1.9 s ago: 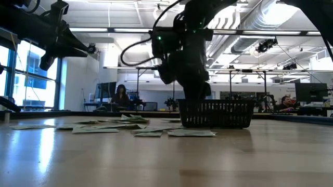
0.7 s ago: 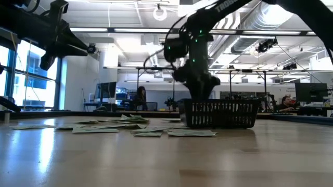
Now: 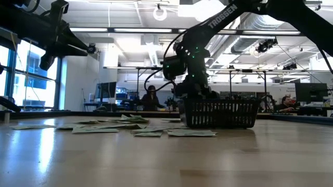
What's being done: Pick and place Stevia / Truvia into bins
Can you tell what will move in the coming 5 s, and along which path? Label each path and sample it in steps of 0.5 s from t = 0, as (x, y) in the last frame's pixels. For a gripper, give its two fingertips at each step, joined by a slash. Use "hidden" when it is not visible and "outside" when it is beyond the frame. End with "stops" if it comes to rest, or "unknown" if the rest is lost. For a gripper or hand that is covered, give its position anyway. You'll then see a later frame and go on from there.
robot's right gripper: (201, 126)/(207, 126) (198, 98)/(198, 98) (207, 84)/(207, 85) (208, 104)/(208, 104) (212, 105)/(214, 107) (236, 123)/(237, 123) (221, 125)/(224, 122) (208, 111)/(213, 111) (204, 118)/(210, 117) (211, 123)/(215, 123) (214, 97)/(214, 97)

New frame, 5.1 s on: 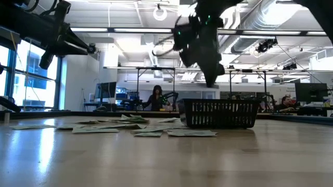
black plastic basket: (219, 113) (219, 113) (219, 113) (219, 113) (219, 113) (219, 113) (219, 113) (220, 113) (223, 113) (226, 114) (228, 114)
robot's right gripper: (212, 89)/(212, 89) (210, 89)/(211, 92) (209, 108)/(214, 109) (212, 123)/(215, 123) (212, 123)/(213, 123) (203, 89)/(204, 89) (199, 94)/(200, 95) (204, 114)/(210, 116) (207, 120)/(212, 119) (206, 128)/(212, 126) (215, 127)/(216, 126)

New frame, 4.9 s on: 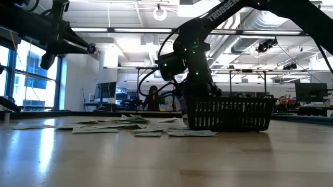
robot's right gripper: (213, 128)/(216, 126) (204, 93)/(204, 93) (213, 90)/(214, 91) (217, 93)/(217, 94) (223, 106)/(217, 108) (224, 107)/(221, 109) (230, 107)/(230, 107) (233, 106)/(231, 107) (225, 91)/(221, 93) (211, 89)/(212, 90) (203, 70)/(200, 77)

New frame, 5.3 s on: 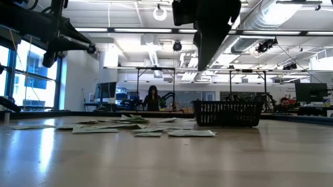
robot's left gripper: (90, 49)/(92, 43) (90, 49)/(92, 43) (90, 49)/(92, 43) (90, 49)/(92, 43) (90, 50)/(92, 44) (90, 50)/(92, 44) (90, 50)/(92, 44) (89, 53)/(91, 47) (86, 52)/(88, 47) (85, 52)/(88, 47) (85, 55)/(88, 50)
robot's right gripper: (203, 66)/(201, 71) (191, 65)/(193, 70) (184, 68)/(189, 73) (178, 73)/(185, 79) (180, 80)/(188, 84) (182, 82)/(189, 85) (183, 90)/(189, 90) (179, 93)/(183, 93) (194, 111)/(196, 113) (194, 114)/(191, 114) (198, 123)/(195, 123)

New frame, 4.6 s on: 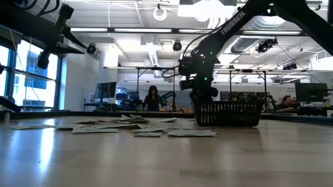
sweetener packet: hidden hidden hidden (208, 93) (225, 97) hidden hidden hidden hidden hidden hidden
sweetener packet: (190, 120) (190, 120) (190, 120) (190, 120) (190, 120) (190, 120) (190, 120) (190, 120) (189, 101) (212, 90) hidden
robot's right gripper: (197, 117)/(194, 117) (199, 124)/(196, 123) (207, 123)/(207, 123) (207, 86)/(207, 86) (221, 102)/(222, 103) (189, 95)/(191, 95) (192, 117)/(189, 116) (193, 125)/(191, 124) (192, 113)/(192, 113) (211, 84)/(211, 85) (211, 96)/(210, 94)

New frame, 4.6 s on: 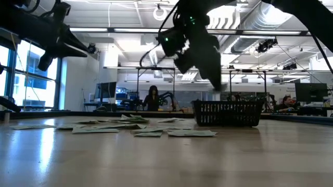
sweetener packet: (177, 119) (177, 119) (177, 119) (177, 119) (177, 119) (179, 119) (178, 110) (203, 83) hidden hidden hidden
robot's right gripper: (222, 89)/(222, 90) (199, 93)/(199, 92) (173, 107)/(182, 108) (173, 116)/(181, 117) (175, 119)/(181, 119) (172, 122)/(183, 123) (178, 119)/(179, 119) (210, 76)/(210, 76) (202, 86)/(207, 85) (178, 113)/(190, 114) (174, 118)/(186, 118)

